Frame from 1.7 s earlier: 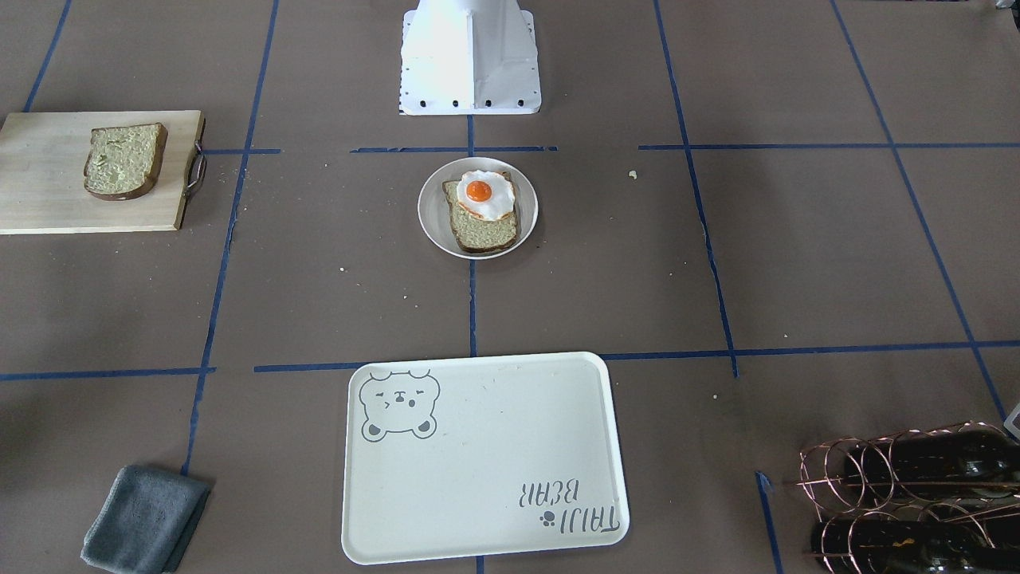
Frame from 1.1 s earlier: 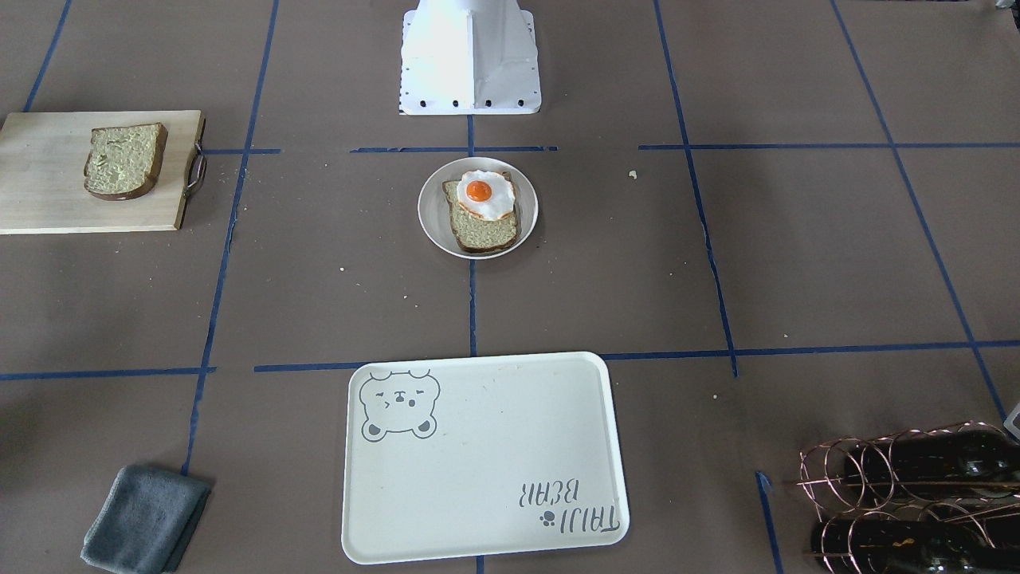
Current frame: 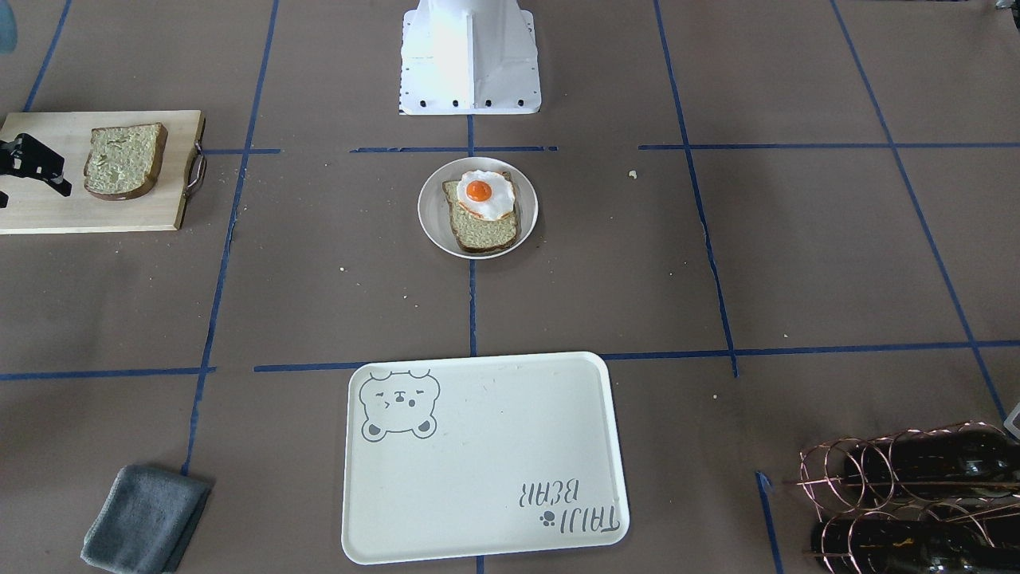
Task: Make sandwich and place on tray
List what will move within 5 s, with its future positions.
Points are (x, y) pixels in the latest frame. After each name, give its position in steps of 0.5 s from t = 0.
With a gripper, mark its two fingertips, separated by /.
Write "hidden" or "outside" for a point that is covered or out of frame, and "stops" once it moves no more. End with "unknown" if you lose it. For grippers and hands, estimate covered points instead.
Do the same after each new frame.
bread slice: (124, 159) (124, 159) (124, 159) (124, 159) (126, 159) (159, 159) (192, 159) (225, 159) (337, 194) (421, 204) (481, 192)
robot's right gripper: (67, 192)/(9, 203) (91, 179)/(40, 188) (105, 174)/(59, 181) (106, 173)/(70, 179) (103, 174)/(86, 177) (106, 171)/(103, 172) (127, 159)/(125, 160) (183, 159)/(181, 160) (286, 190)/(284, 191) (414, 215)/(412, 216) (456, 199)/(454, 200)

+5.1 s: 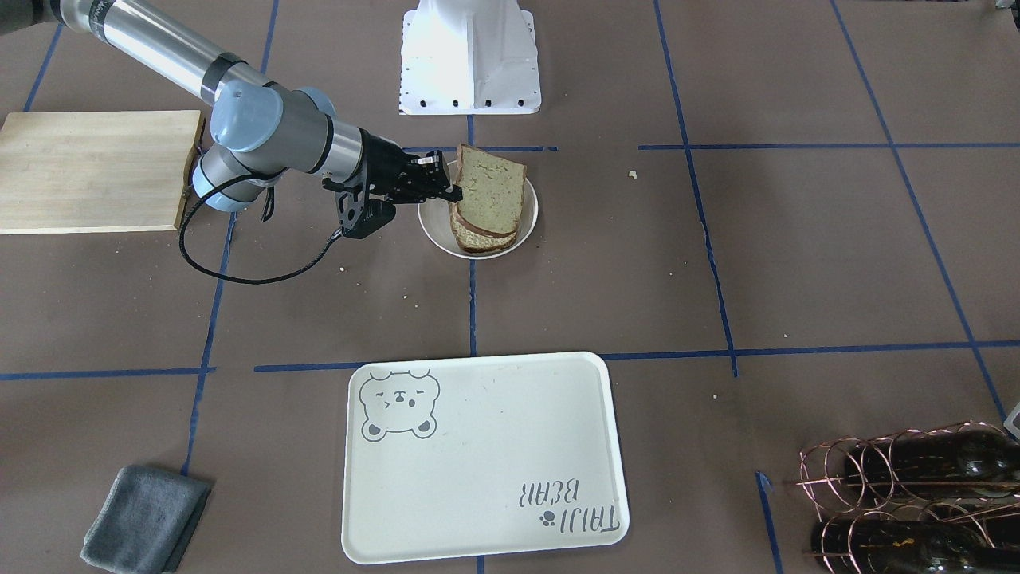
bread slice: (489, 190) (486, 194) (482, 197) (480, 199) (480, 199) (480, 199) (480, 199) (478, 200) (475, 202) (473, 222) (472, 294)
round white plate: (478, 207) (478, 207) (478, 207) (478, 207) (478, 207) (478, 207) (478, 207) (477, 208) (475, 208) (474, 227) (475, 297)
bread slice: (481, 215) (481, 215) (481, 215) (481, 215) (481, 215) (481, 215) (481, 215) (480, 215) (478, 215) (477, 234) (479, 302)
robot's left gripper: outside outside outside/(998, 193) (861, 225)/(812, 208) (626, 183)/(590, 177) (537, 171)/(514, 172) (540, 181)/(518, 182) (539, 190)/(521, 191) (530, 197)/(518, 198) (525, 200)/(521, 200) (516, 223)/(514, 223)
robot's right gripper: (457, 198)/(455, 199) (453, 195)/(451, 196) (450, 198)/(438, 204) (396, 237)/(359, 252) (279, 283)/(242, 294) (214, 302)/(173, 317) (202, 303)/(159, 319) stops

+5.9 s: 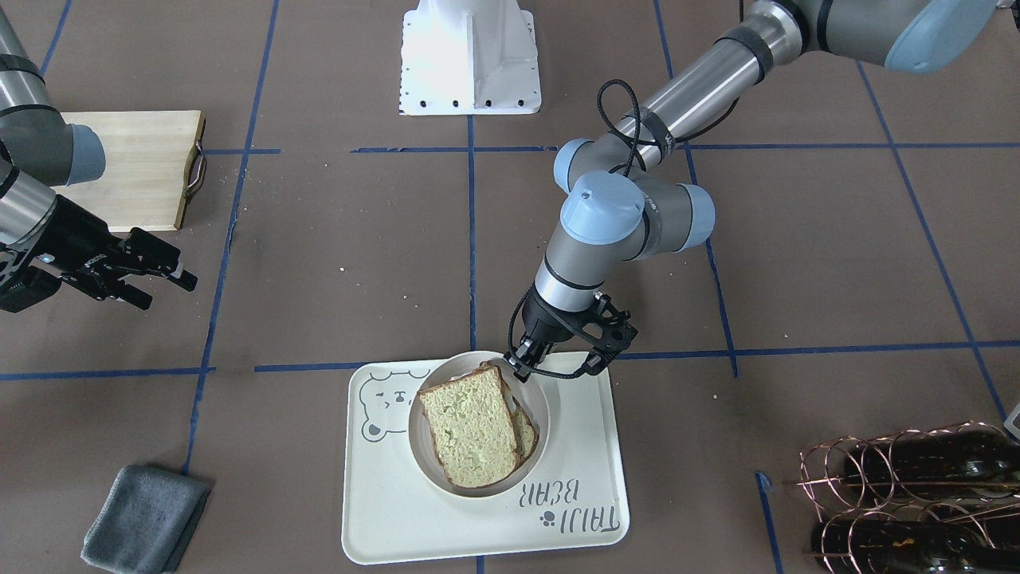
robot's left gripper: (523, 373)/(521, 375) (528, 380)/(517, 388) (613, 327)/(571, 337) (799, 274)/(746, 264) outside/(1004, 210) outside outside outside outside outside outside
robot's right gripper: (194, 286)/(152, 304) (193, 285)/(151, 303) (165, 300)/(119, 313) (32, 305)/outside outside outside outside outside outside outside outside

